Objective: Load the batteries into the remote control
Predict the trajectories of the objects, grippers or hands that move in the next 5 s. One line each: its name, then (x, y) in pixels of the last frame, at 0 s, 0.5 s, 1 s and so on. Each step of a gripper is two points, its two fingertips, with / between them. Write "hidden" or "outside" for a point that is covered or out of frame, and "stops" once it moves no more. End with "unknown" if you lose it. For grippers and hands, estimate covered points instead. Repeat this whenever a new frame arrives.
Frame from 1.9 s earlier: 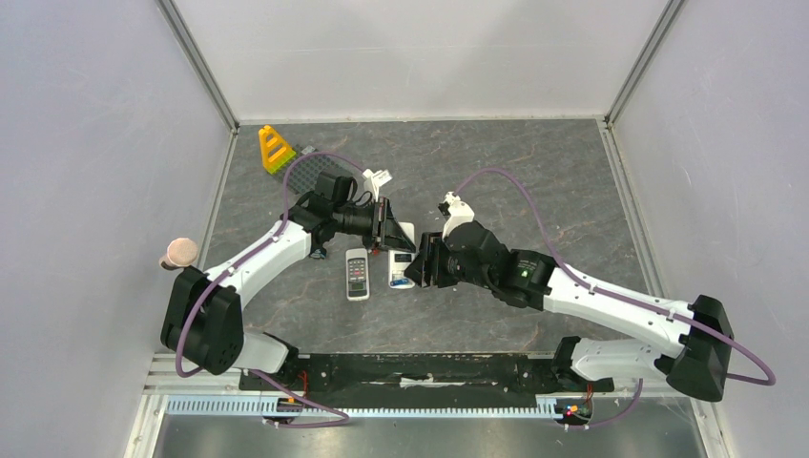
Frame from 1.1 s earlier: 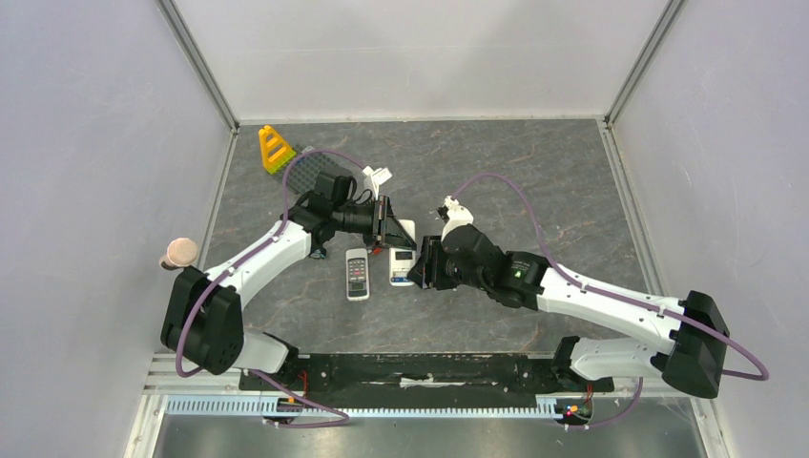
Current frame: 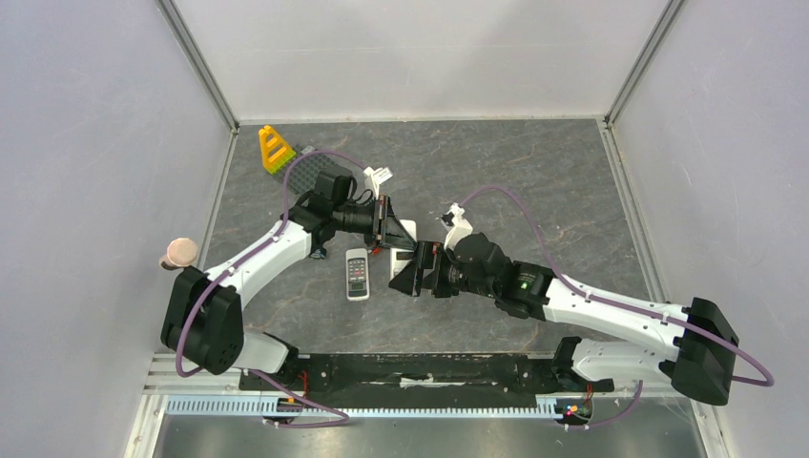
robot's right gripper: (391, 283)/(419, 283) (392, 276)/(416, 279) (392, 278)/(416, 280) (394, 279)/(411, 280) (397, 278)/(412, 282) (399, 276)/(413, 283) (400, 268)/(417, 278) (402, 268)/(419, 279) (400, 273)/(416, 279) (399, 280)/(414, 282) (402, 279)/(413, 279)

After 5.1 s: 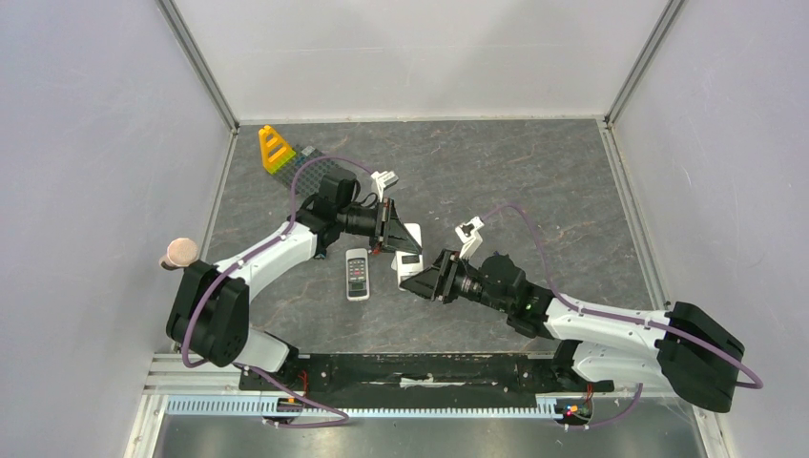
white remote control: (410, 257) (407, 257) (406, 255) (403, 248) (396, 234) (395, 228) (397, 232) (399, 241) (398, 246) (393, 243) (385, 236)
blue battery: hidden (407, 282) (406, 283) (408, 276) (410, 258) (413, 248) (417, 250) (420, 259) (420, 262) (415, 255) (409, 243)
robot's left gripper: (419, 251)/(420, 250) (418, 252)/(419, 251) (418, 249)/(419, 248) (413, 238)/(414, 237) (399, 218)/(400, 217) (396, 217)/(397, 212) (399, 235)/(401, 230) (399, 238)/(399, 236) (398, 249)/(398, 249) (399, 245)/(399, 245) (383, 234)/(384, 233)
robot's right gripper: (402, 282)/(411, 282) (404, 282)/(409, 281) (409, 277)/(420, 275) (406, 269)/(419, 265) (405, 253)/(409, 252) (405, 247)/(406, 248) (414, 241)/(415, 241) (418, 254)/(419, 254) (417, 258)/(418, 258) (424, 244)/(436, 243) (471, 237)/(503, 236)

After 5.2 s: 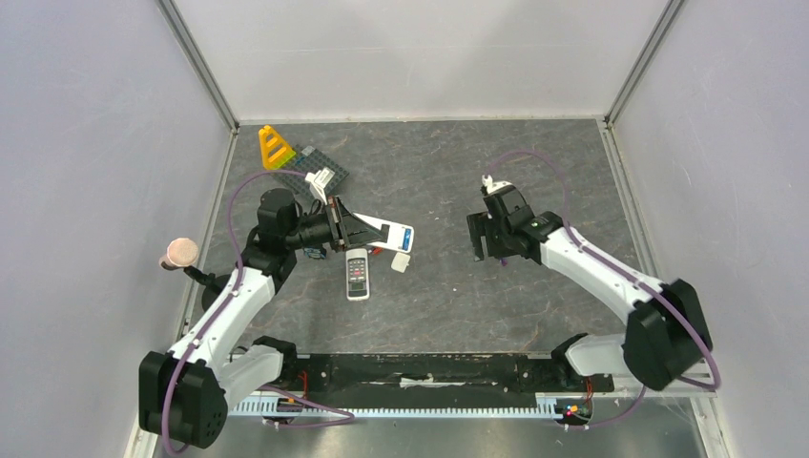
white remote control: (382, 234) (382, 232) (382, 229) (380, 227) (380, 226) (382, 223) (383, 219) (383, 216) (382, 218) stops
blue battery: (407, 239) (407, 238) (407, 234) (407, 232) (407, 229) (411, 222) (412, 215) (411, 210) (410, 211) stops
purple-blue battery: (501, 259) (501, 259) (501, 259) (492, 251) (467, 231) (447, 235) (424, 221) (404, 211) stops
robot's left gripper: (383, 236)/(384, 234) (383, 235)/(384, 234) (384, 231)/(385, 229) (383, 230)/(385, 229) (381, 230)/(382, 229) (389, 224)/(390, 224) (389, 216)/(389, 216) (388, 218)/(388, 217) stops
robot's right gripper: (478, 252)/(509, 246) (497, 254)/(514, 250) (499, 257)/(504, 255) (492, 255)/(495, 254) (464, 229)/(465, 227) (448, 230)/(448, 227) (414, 217)/(416, 216) (403, 212)/(405, 211) (407, 212)/(410, 210) (403, 211)/(406, 210) (401, 216)/(406, 213)

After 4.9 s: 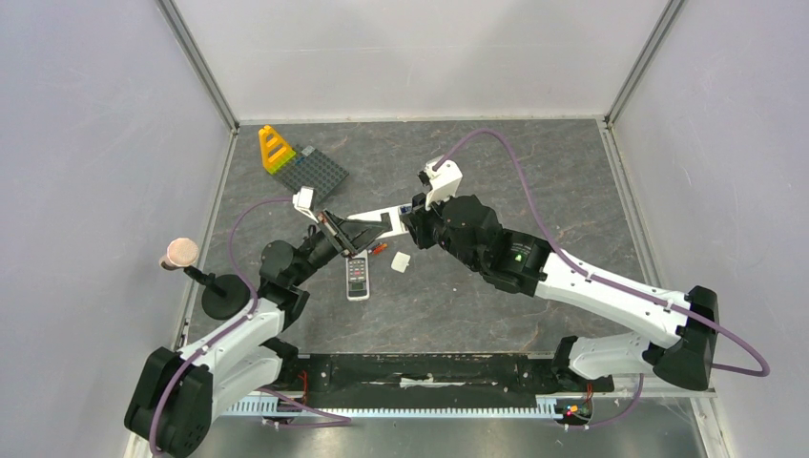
robot's right gripper: (402, 215)/(406, 213) (396, 216)/(407, 210) (391, 209)/(421, 199) (399, 208)/(428, 219) (390, 203)/(408, 226) (393, 201)/(404, 224) (394, 206)/(401, 225) (395, 208)/(400, 224) (396, 209)/(400, 223) (395, 207)/(399, 219) (397, 206)/(401, 215)

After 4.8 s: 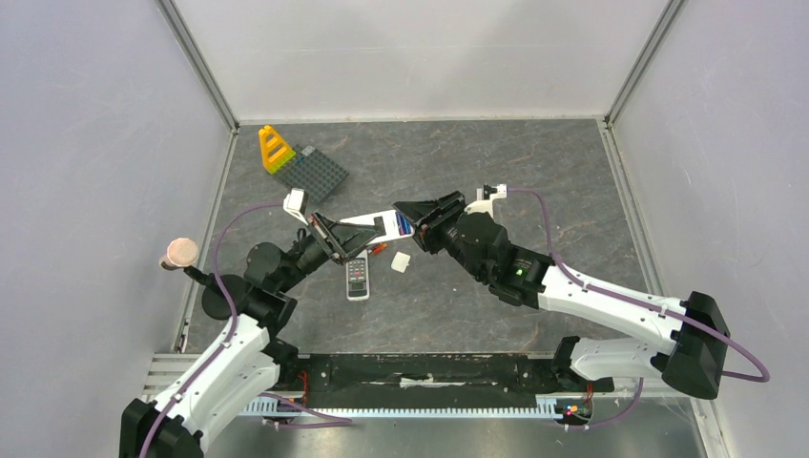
white remote control: (377, 228) (379, 226) (380, 225) (381, 226) (383, 228) (386, 235) (385, 240) (376, 248) (360, 255) (348, 255) (341, 257)
blue battery: (407, 223) (409, 221) (410, 220) hidden (412, 224) (416, 235) (415, 241) (404, 250) (384, 258) (368, 257) (359, 258)
purple-blue battery: (402, 224) (404, 222) (404, 221) hidden (407, 226) (411, 235) (410, 241) (399, 250) (380, 258) (365, 257) (356, 258)
robot's left gripper: (381, 228)/(380, 227) (383, 226)/(382, 224) (384, 225)/(383, 222) (383, 224)/(382, 222) (389, 231)/(388, 229) (391, 238)/(391, 236) (391, 238)/(391, 236) (385, 245)/(386, 243) (359, 256)/(362, 255) (346, 259)/(350, 258) (340, 259)/(344, 258)
robot's right gripper: (396, 206)/(400, 216) (398, 204)/(402, 210) (397, 203)/(405, 209) (389, 207)/(412, 219) (409, 217)/(426, 220) (414, 226)/(418, 227) (411, 226)/(423, 231) (437, 233)/(455, 239) (425, 243)/(443, 245) (390, 239)/(403, 239) (393, 253)/(402, 253)

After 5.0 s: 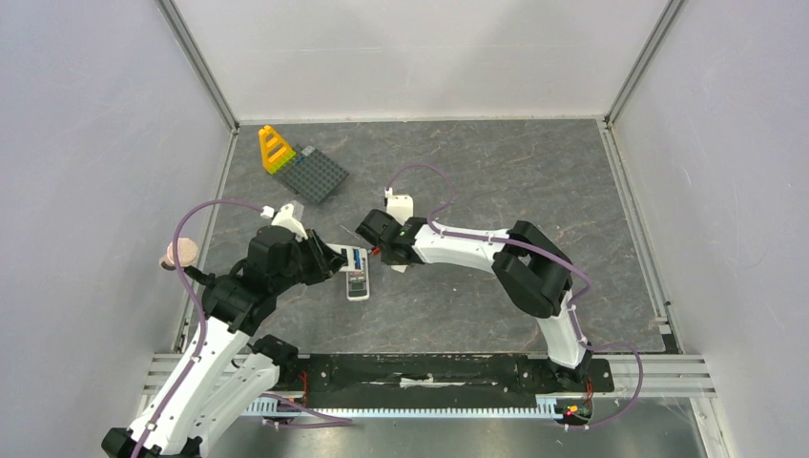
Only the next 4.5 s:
white remote control: (340, 257) (338, 257) (338, 257) (353, 258) (380, 238) stops
blue battery: (358, 258) (356, 258) (356, 258) (374, 261) (405, 237) stops
purple-blue battery: (355, 258) (353, 258) (353, 258) (370, 261) (400, 237) stops
white battery cover: (401, 262) (401, 262) (403, 261) (430, 241) (413, 234) (413, 240) (417, 237) (412, 231) (415, 236) (418, 239)
robot's left gripper: (340, 259)/(344, 258) (339, 259)/(343, 257) (339, 259)/(343, 258) (357, 260)/(360, 258) (379, 241)/(380, 239) stops
robot's right gripper: (393, 253)/(402, 253) (392, 252)/(400, 252) (398, 253)/(398, 253) (425, 221)/(425, 221) (411, 223)/(411, 223) (415, 226)/(415, 226) (420, 225)/(420, 225) (416, 217)/(416, 217) (421, 227)/(420, 227) (423, 228)/(419, 234)

